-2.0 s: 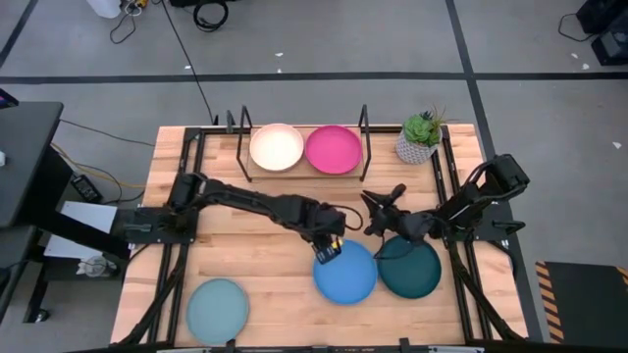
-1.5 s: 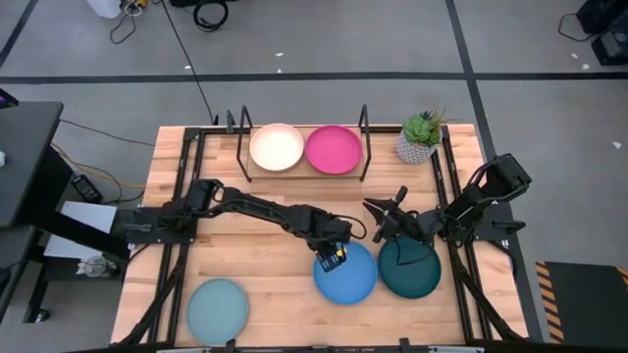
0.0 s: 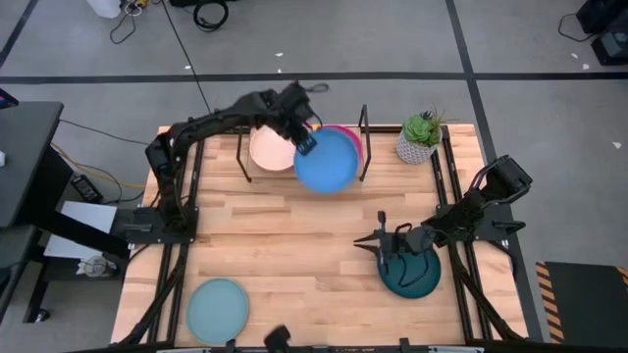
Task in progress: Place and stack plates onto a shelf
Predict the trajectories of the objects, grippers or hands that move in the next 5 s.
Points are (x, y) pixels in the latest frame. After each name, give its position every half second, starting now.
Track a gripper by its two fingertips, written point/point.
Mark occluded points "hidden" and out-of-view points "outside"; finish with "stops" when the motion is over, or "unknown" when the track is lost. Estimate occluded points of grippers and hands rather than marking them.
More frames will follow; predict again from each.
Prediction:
blue plate: (326, 160) (327, 149) (330, 146) stops
dark teal plate: (409, 267) (409, 267) (409, 267) (409, 267) (409, 267) (409, 267) (409, 267) (409, 267) (407, 267) (391, 259) (351, 209)
robot's left gripper: (307, 139)/(307, 139) (309, 121)/(309, 121) (316, 120)/(318, 122) (323, 157)/(325, 164) (318, 216)/(318, 224) (326, 223)/(324, 231) (320, 221)/(317, 229) (316, 222)/(313, 230) (313, 223)/(310, 231) (311, 226)/(308, 234) (308, 243)/(305, 251)
robot's right gripper: (353, 245)/(353, 242) (353, 238)/(353, 237) (353, 238)/(353, 236) (354, 236)/(354, 234) (353, 223)/(354, 222) (344, 229)/(344, 228) (361, 235)/(361, 234) (388, 244)/(386, 235) (391, 247)/(389, 242) (384, 237)/(384, 237) (352, 190)/(352, 190)

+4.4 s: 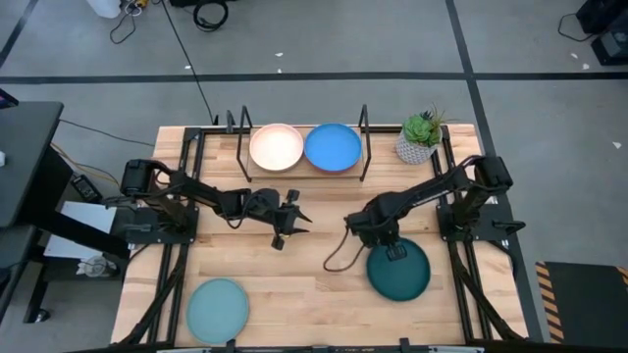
dark teal plate: (398, 269) (359, 219) (334, 170) (332, 139) (333, 143) (334, 147) stops
pale grey-blue plate: (217, 311) (217, 311) (217, 311) (217, 311) (217, 311) (217, 311) (217, 311) (217, 311) (217, 311) (217, 311) (231, 298)
robot's left gripper: (312, 224)/(309, 232) (309, 239)/(306, 247) (303, 244)/(301, 252) (303, 249)/(301, 257) (305, 241)/(303, 250) (304, 239)/(303, 247) (285, 227)/(285, 236) (261, 260)/(260, 268) (238, 275)/(237, 283) (230, 278)/(228, 287) (229, 284)/(229, 285)
robot's right gripper: (388, 241)/(388, 241) (357, 202)/(357, 202) (342, 139)/(342, 139) (347, 113)/(347, 113) (346, 122)/(347, 120) (344, 119)/(346, 115) (318, 155)/(319, 150) (309, 195)/(308, 190) (310, 201)/(310, 196) (309, 206)/(309, 200) (316, 212)/(315, 207)

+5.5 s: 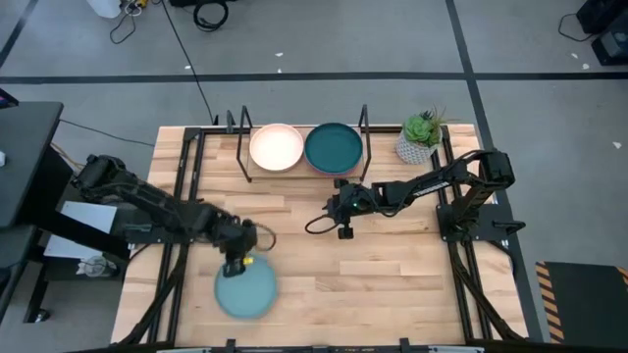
pale grey-blue plate: (245, 285) (276, 230) (281, 173) (279, 146) stops
robot's left gripper: (243, 257)/(243, 258) (267, 205)/(267, 205) (271, 148)/(271, 148) (272, 119)/(272, 120) (270, 118)/(270, 118) (273, 115)/(275, 123) (290, 128)/(292, 135) (276, 120)/(280, 126) (274, 128)/(276, 135) (262, 156)/(264, 163) (269, 154)/(271, 161)
robot's right gripper: (323, 215)/(322, 210) (323, 222)/(323, 217) (324, 227)/(324, 222) (325, 226)/(325, 221) (325, 227)/(325, 222) (326, 227)/(327, 222) (332, 224)/(333, 218) (338, 219)/(340, 214) (341, 218)/(342, 213) (349, 214)/(350, 208) (353, 209)/(354, 204)

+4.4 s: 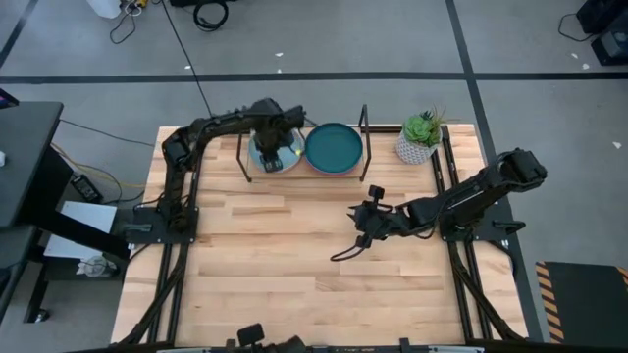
robot's left gripper: (262, 152)/(265, 158) (265, 155)/(267, 162) (296, 168)/(298, 176) (302, 193)/(302, 201) (288, 203)/(288, 212) (273, 201)/(273, 210) (267, 205)/(267, 214) (256, 206)/(256, 215) (240, 206)/(239, 215) (236, 222)/(233, 231) (236, 221)/(233, 230)
robot's right gripper: (347, 213)/(348, 208) (353, 211)/(354, 206) (359, 206)/(361, 201) (367, 206)/(367, 201) (381, 197)/(382, 194) (395, 180)/(395, 178) (398, 181)/(398, 178) (394, 188)/(394, 185) stops

